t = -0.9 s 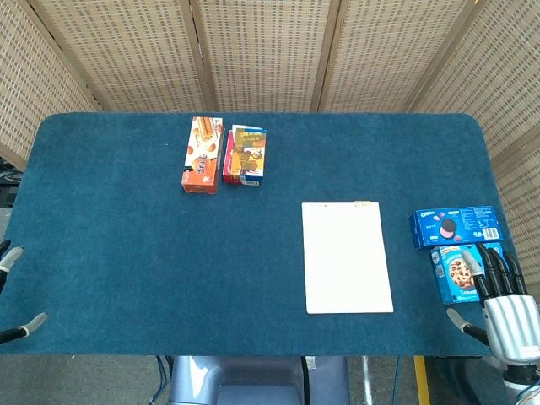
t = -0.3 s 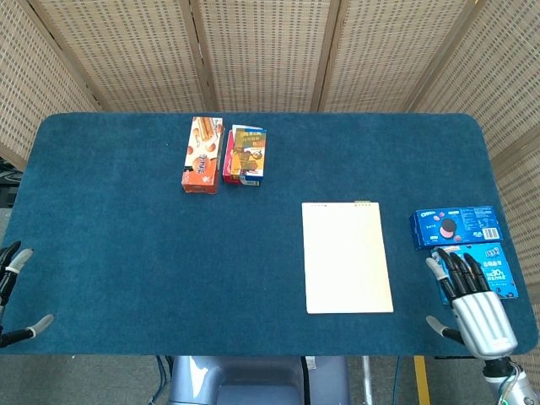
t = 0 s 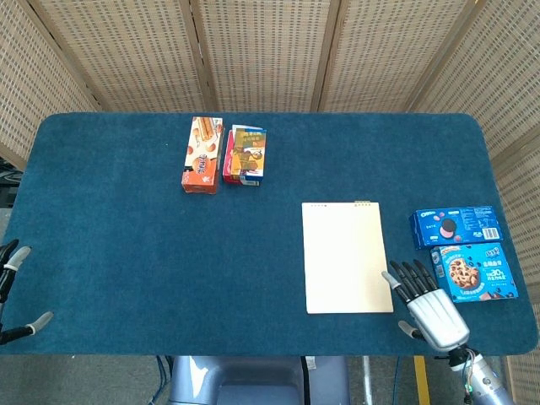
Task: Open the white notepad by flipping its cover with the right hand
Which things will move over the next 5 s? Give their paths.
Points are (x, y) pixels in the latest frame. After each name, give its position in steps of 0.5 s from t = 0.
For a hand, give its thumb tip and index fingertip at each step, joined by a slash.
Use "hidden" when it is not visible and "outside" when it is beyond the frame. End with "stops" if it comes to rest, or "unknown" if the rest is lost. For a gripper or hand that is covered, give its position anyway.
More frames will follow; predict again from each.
white notepad: (346, 257) (346, 257) (346, 257) (346, 257) (343, 254) (338, 247) (334, 243) (333, 241) (331, 242) (329, 262) (327, 293)
right robot hand: (400, 323)/(383, 273) (383, 319)/(362, 281) (379, 314)/(357, 281) (375, 310)/(354, 281) (372, 305)/(352, 276) (366, 294)/(347, 264) (359, 280)/(339, 246) (355, 271)/(340, 246) (352, 271)/(343, 254) (358, 287)/(351, 275) (370, 315)/(366, 306)

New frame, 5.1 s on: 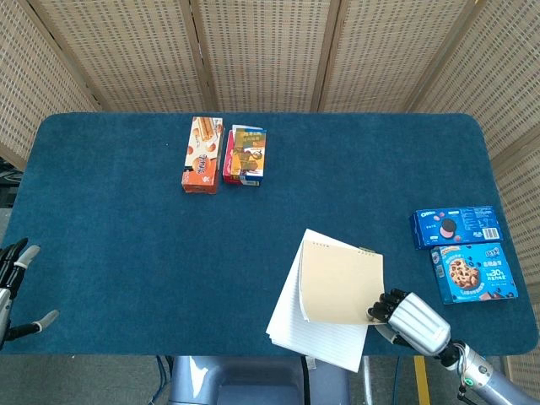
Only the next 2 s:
white notepad: (327, 299) (324, 300) (332, 260) (341, 248) (337, 255)
left robot hand: (57, 312)/(39, 247) (60, 311)/(41, 246) (57, 304)/(39, 240) (64, 297)/(47, 234) (66, 296)/(50, 234)
right robot hand: (373, 321)/(370, 313) (375, 281)/(374, 264) (382, 207)/(385, 187) (404, 177)/(409, 149) (402, 182)/(413, 127)

